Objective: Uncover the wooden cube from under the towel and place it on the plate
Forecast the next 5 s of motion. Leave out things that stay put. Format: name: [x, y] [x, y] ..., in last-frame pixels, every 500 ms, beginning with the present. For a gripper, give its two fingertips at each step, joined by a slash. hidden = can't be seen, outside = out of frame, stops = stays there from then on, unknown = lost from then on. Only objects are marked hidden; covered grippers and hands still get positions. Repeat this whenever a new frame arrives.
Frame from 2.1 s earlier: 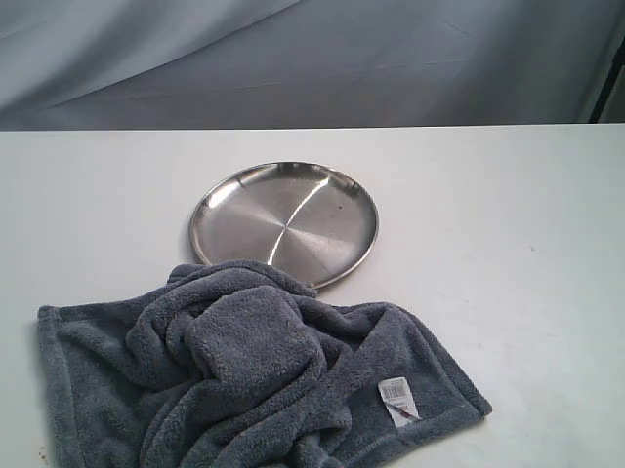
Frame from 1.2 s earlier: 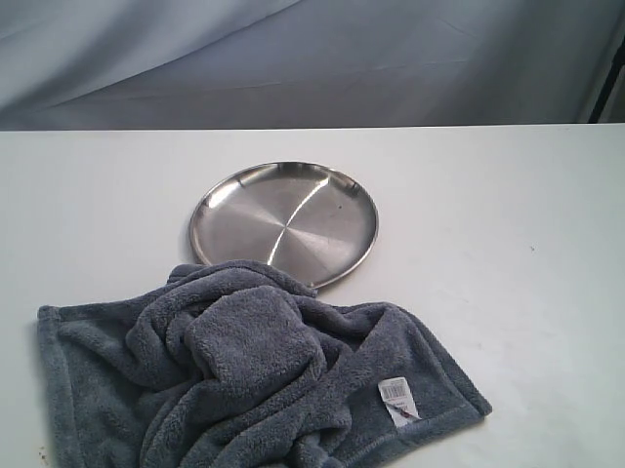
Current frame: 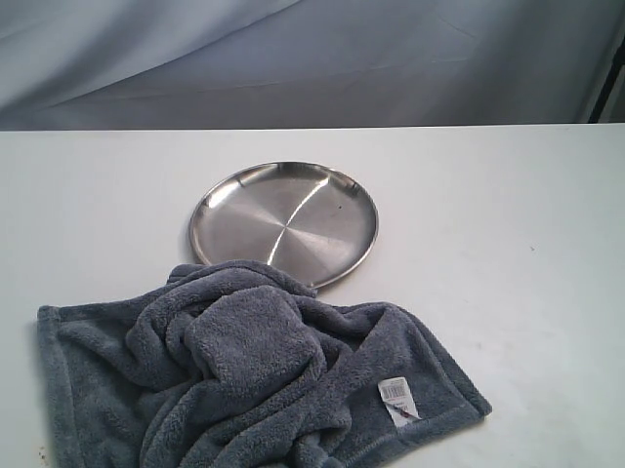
robot's left gripper: outside outside outside [54, 336]/[55, 336] [219, 425]/[219, 425] [287, 252]/[287, 252] [191, 203]/[192, 203] [118, 276]/[118, 276] [138, 394]/[138, 394] outside [218, 449]/outside

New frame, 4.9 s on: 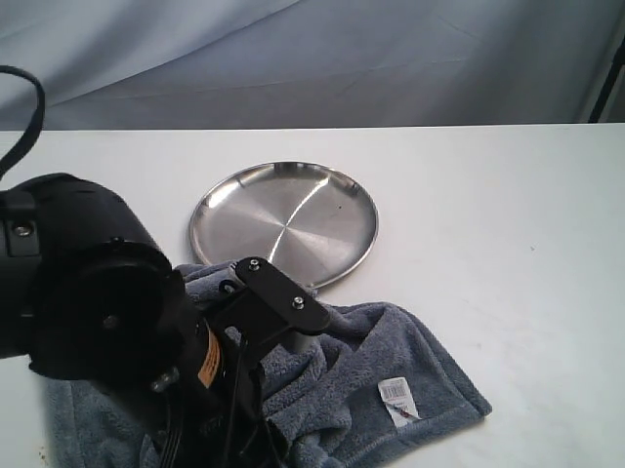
robot's left gripper: [227, 447]/outside [208, 454]/outside outside outside [186, 462]/outside [324, 357]/[395, 436] [336, 383]/[393, 458] [341, 403]/[378, 454] [364, 399]/[386, 428] [351, 397]/[388, 447] [365, 423]/[368, 427]

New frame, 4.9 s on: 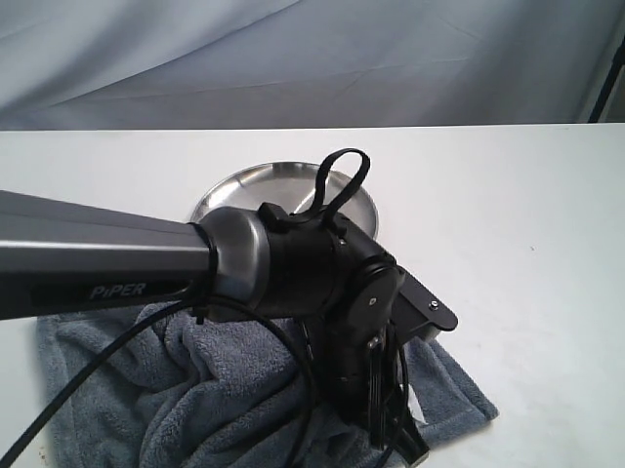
grey towel: [251, 374] [248, 372] [240, 369] [212, 355] [173, 322] [138, 298] [110, 298] [82, 304] [63, 316] stops
robot's left gripper: [364, 425]/[367, 429] [377, 390]/[380, 394] [364, 346]/[368, 350] [280, 276]/[283, 279] [170, 207]/[174, 210] [93, 174]/[98, 176] [26, 160]/[31, 162] outside outside outside outside

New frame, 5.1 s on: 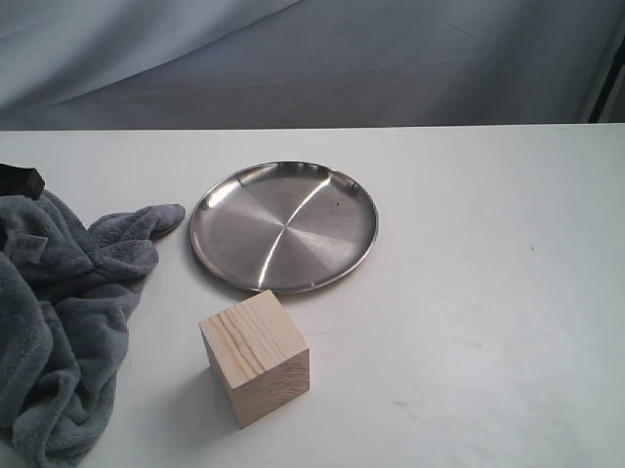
robot's left gripper: outside/[3, 244] outside/[45, 264] outside/[55, 261] outside/[15, 182] [118, 197]/[118, 197] [191, 236]/[213, 261] [188, 241]/[243, 321] [214, 282]/[266, 362] [244, 301]/[294, 378] [238, 335]/[283, 412] [236, 347]/[279, 425]

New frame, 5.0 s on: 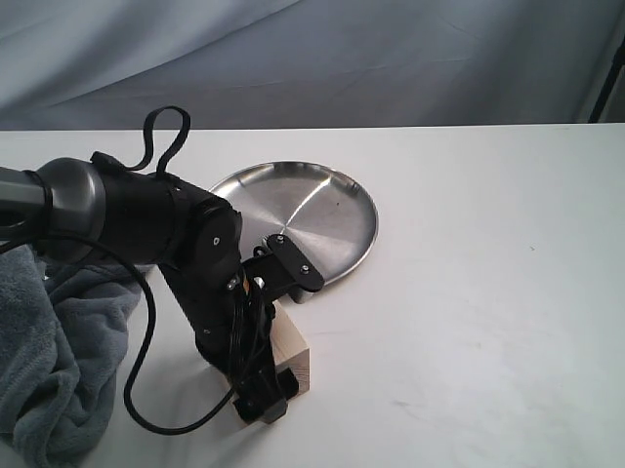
wooden cube: [257, 358] [256, 359] [249, 360] [236, 356] [269, 260] [284, 216] [282, 214] [275, 223] stops
robot's left gripper: [236, 347]/[279, 425] [243, 354]/[277, 418] [242, 354]/[276, 419] [224, 347]/[265, 411] [241, 241]/[297, 292] [268, 211]/[329, 245] [251, 212]/[311, 222] [255, 229]/[312, 239] [254, 235]/[310, 245] [253, 233]/[312, 243] [255, 197]/[317, 205]

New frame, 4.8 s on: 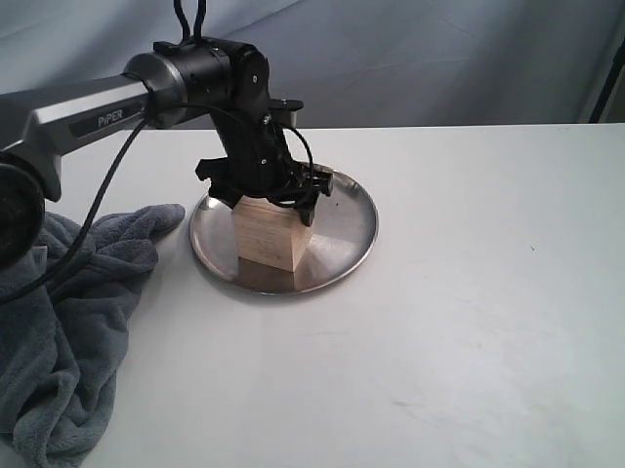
robot's left gripper: [254, 216]/[314, 224] [260, 156]/[323, 161] [260, 134]/[269, 135] [168, 132]/[169, 132] outside outside outside outside outside stops

